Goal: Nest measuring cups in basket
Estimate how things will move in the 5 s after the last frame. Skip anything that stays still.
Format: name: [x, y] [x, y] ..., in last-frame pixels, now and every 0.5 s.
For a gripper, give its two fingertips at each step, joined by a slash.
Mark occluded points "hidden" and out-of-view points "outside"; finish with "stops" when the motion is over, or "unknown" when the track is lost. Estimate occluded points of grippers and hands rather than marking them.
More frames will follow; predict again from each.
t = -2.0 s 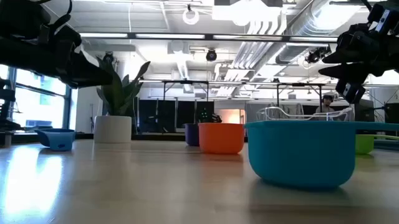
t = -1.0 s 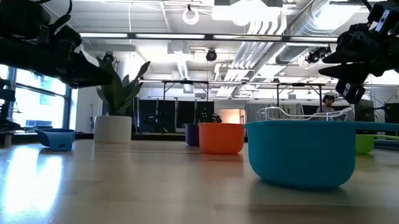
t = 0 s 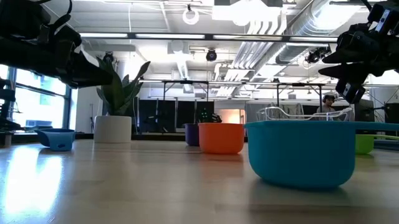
robot's left gripper: [113, 81]/[113, 78] [113, 81]/[113, 78] [114, 78]/[114, 73] [114, 79]/[115, 71] [114, 77]/[116, 66] [116, 46]/[116, 32] [133, 12]/outside [168, 18]/[171, 8] [196, 46]/[200, 44] [212, 73]/[216, 73] [213, 102]/[216, 103]
robot's right gripper: [322, 65]/[319, 74] [322, 65]/[319, 74] [322, 65]/[319, 74] [321, 65]/[318, 74] [312, 68]/[311, 76] [307, 70]/[308, 79] [305, 66]/[305, 74] [304, 61]/[304, 69] [304, 61]/[304, 69] [304, 62]/[304, 70] [305, 66]/[305, 74]

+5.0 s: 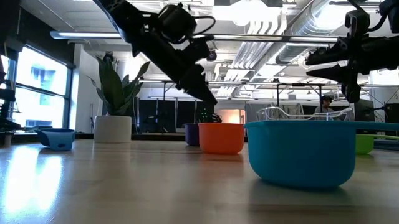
purple measuring cup: [201, 134] [201, 134] [201, 134] [198, 134] [192, 130] [176, 112] [158, 97] [138, 89] [127, 91] [124, 104] [123, 120]
robot's left gripper: [213, 102]/[216, 103] [206, 118]/[209, 121] [203, 124]/[205, 127] [201, 128]/[201, 128] [198, 123]/[198, 123] [183, 101]/[183, 101] [156, 85]/[156, 85] [136, 76]/[136, 76] [124, 67]/[122, 66] [124, 110]/[122, 111] [124, 123]/[122, 124]
robot's right gripper: [305, 66]/[305, 74] [306, 70]/[306, 78] [306, 71]/[307, 79] [306, 71]/[307, 79] [306, 71]/[307, 79] [306, 71]/[307, 79] [306, 71]/[307, 79] [305, 52]/[304, 61] [312, 19]/[308, 29] [303, 38]/[302, 48] [300, 40]/[299, 50]

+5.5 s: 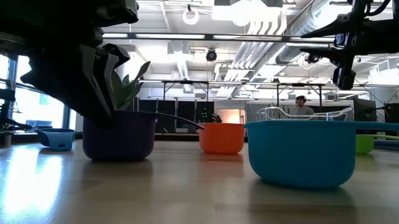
purple measuring cup: [122, 135] [127, 133] [131, 132] [127, 135] stops
robot's left gripper: [116, 128]/[112, 129] [117, 132]/[114, 133] [124, 139]/[116, 140] [127, 139]/[119, 140] [129, 111]/[119, 111] [144, 78]/[138, 79] [161, 61]/[158, 63] [153, 30]/[153, 28] outside stops
robot's right gripper: [300, 39]/[299, 49] [300, 39]/[299, 49] [301, 37]/[300, 48] [301, 37]/[300, 48] [301, 32]/[299, 43] outside/[293, 3] [278, 24]/[280, 33] [260, 66]/[263, 73] [237, 83]/[242, 93] [228, 105]/[234, 113] [232, 113]/[239, 119]

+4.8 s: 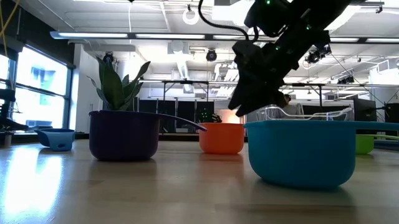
orange measuring cup: [223, 138] [223, 138] [223, 138] [233, 132] [242, 125] [232, 97] [216, 60] [200, 32] [188, 12] hidden hidden
robot's left gripper: [134, 0]/outside [135, 0]/outside [135, 0]/outside [135, 1]/outside [135, 1]/outside [135, 1]/outside [134, 1]/outside outside outside outside outside
robot's right gripper: [230, 111]/[236, 117] [233, 114]/[240, 120] [235, 119]/[242, 125] [237, 138]/[245, 142] [241, 140]/[242, 140] [226, 114]/[226, 114] [211, 76]/[211, 76] [197, 54]/[197, 54] [183, 29]/[183, 29] [170, 7]/[170, 7] outside

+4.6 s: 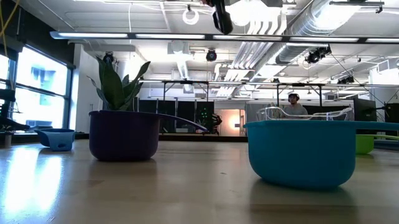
orange measuring cup: hidden hidden hidden [141, 12] [139, 45] [138, 73] [135, 93] [132, 112] [130, 129] stops
robot's right gripper: outside outside outside [140, 39]/[140, 39] [149, 75]/[149, 75] [150, 98]/[150, 98] [149, 114]/[149, 114] [146, 113]/[153, 116] [145, 98]/[152, 102] [148, 49]/[155, 56] [156, 9]/[162, 17]

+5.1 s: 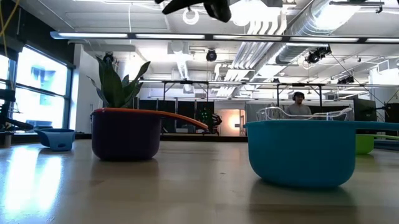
red measuring cup: hidden hidden hidden hidden hidden hidden [2, 70] [85, 50] [129, 52] [128, 73] [129, 92]
robot's left gripper: outside outside outside outside outside outside outside [90, 77]/[90, 77] [129, 75]/[129, 75] [129, 99]/[129, 99] [131, 108]/[131, 108]
robot's right gripper: [158, 5]/[164, 13] outside outside/[187, 6] [187, 3]/[191, 10] [186, 4]/[191, 10] [186, 5]/[191, 12] [186, 7]/[191, 13] [189, 23]/[194, 27] [191, 33]/[196, 36] [192, 35]/[197, 39] [193, 36]/[197, 39]

